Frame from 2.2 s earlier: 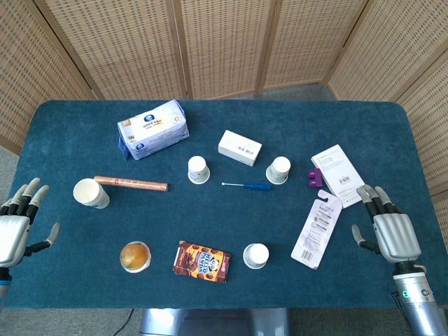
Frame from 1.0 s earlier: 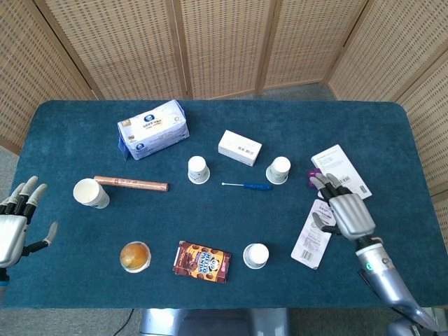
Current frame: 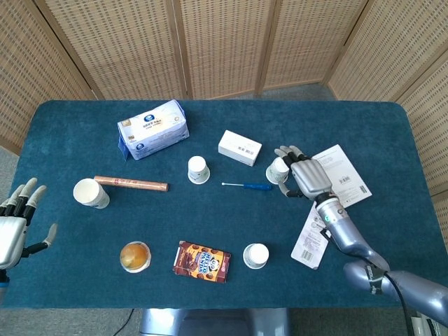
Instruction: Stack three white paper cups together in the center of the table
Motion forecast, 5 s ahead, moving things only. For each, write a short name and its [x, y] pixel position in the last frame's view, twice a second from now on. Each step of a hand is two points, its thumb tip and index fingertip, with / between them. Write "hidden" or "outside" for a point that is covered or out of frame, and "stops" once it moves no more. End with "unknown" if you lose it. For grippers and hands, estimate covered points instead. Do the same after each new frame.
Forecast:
white paper cup: [278, 170] [278, 170] [278, 170] [278, 170] [279, 170] [279, 172] [279, 174] [279, 181] [280, 195] [281, 212] [277, 232]
left robot hand: [55, 225]/[45, 187] [50, 226]/[38, 188] [48, 226]/[36, 188] [47, 226]/[34, 189] [45, 226]/[32, 189] [46, 226]/[34, 188] [49, 225]/[36, 187] [53, 223]/[41, 186] [53, 223]/[42, 186] [51, 224]/[39, 186] [48, 224]/[35, 186]
right robot hand: [280, 183]/[276, 150] [275, 172]/[273, 141] [276, 175]/[273, 145] [277, 177]/[272, 147] [277, 179]/[269, 149] [276, 180]/[269, 154] [276, 182]/[269, 158] [276, 189]/[269, 164] [278, 202]/[270, 178] [280, 219]/[270, 196] [277, 239]/[263, 216]

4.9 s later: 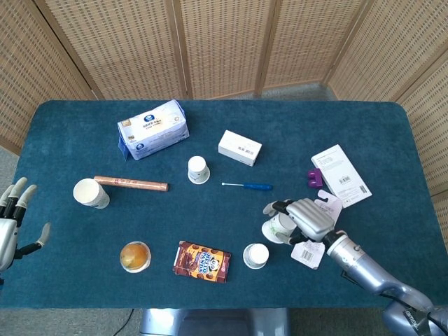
white paper cup: [279, 228] [272, 244] [265, 251] [260, 253] [256, 253] [257, 254] [256, 256] [256, 256] [256, 256] [257, 260] [251, 256]
right robot hand: [278, 234]/[265, 211] [273, 251]/[257, 228] [267, 258]/[250, 235] [260, 261]/[242, 238] [259, 260]/[239, 234] [264, 261]/[241, 229] [264, 265]/[243, 231] [267, 267]/[246, 235] [267, 272]/[247, 241] [265, 272]/[248, 251] [258, 267]/[242, 247]

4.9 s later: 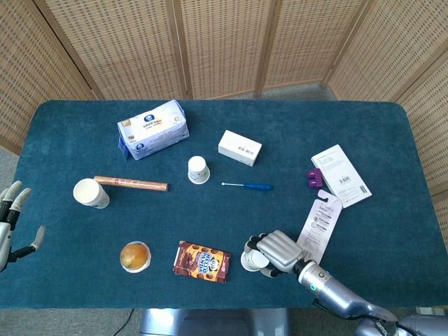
white paper cup: [255, 258] [237, 245] [227, 227] [223, 222] [221, 219] stops
white paper cup: [254, 259] [236, 246] [227, 228] [222, 222] stops
left robot hand: [43, 227]/[29, 189] [46, 227]/[33, 189] [41, 228]/[28, 190] [42, 227]/[29, 190] [42, 228]/[28, 190] [49, 228]/[38, 190] [56, 229]/[46, 192] [71, 230]/[65, 193] [85, 226]/[83, 190] [115, 215]/[126, 180] [143, 202]/[158, 170]
right robot hand: [262, 270]/[246, 250] [244, 255]/[229, 236] [234, 237]/[220, 217] [229, 231]/[213, 209] [227, 230]/[206, 199] [232, 225]/[213, 195] [250, 204]/[234, 171] [289, 193]/[278, 158] [311, 190]/[306, 154] [325, 186]/[323, 150] [336, 184]/[336, 147]

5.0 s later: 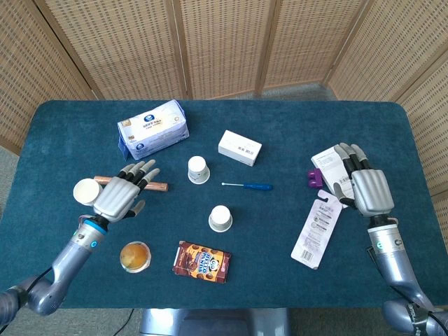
white paper cup: [198, 170] [198, 170] [198, 170] [198, 170] [198, 170] [197, 169] [197, 171] [206, 191] [219, 207] [221, 214] [219, 218]
left robot hand: [143, 202]/[158, 170] [161, 191]/[176, 161] [182, 185]/[196, 156] [194, 180]/[206, 155] [197, 177]/[206, 157] [195, 176]/[205, 157] [194, 178]/[204, 157] [200, 198]/[214, 178] [213, 213]/[228, 194] [214, 220]/[233, 198] [199, 218]/[220, 189]
right robot hand: [336, 184]/[336, 147] [342, 186]/[342, 149] [348, 187]/[350, 149] [353, 187]/[355, 149] [354, 188]/[357, 150] [354, 188]/[358, 149] [353, 185]/[358, 147] [352, 185]/[357, 146] [354, 186]/[360, 146] [357, 186]/[363, 147] [358, 185]/[363, 147]

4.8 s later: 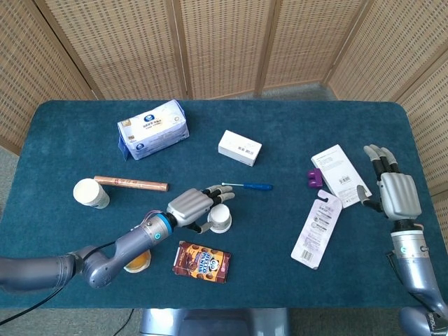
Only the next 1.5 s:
left robot hand: [211, 224]/[234, 195] [181, 209]/[199, 178] [124, 208]/[134, 172] [66, 233]/[68, 194]
right robot hand: [360, 186]/[365, 148] [355, 184]/[360, 146] [352, 190]/[353, 153] [363, 196]/[365, 159]

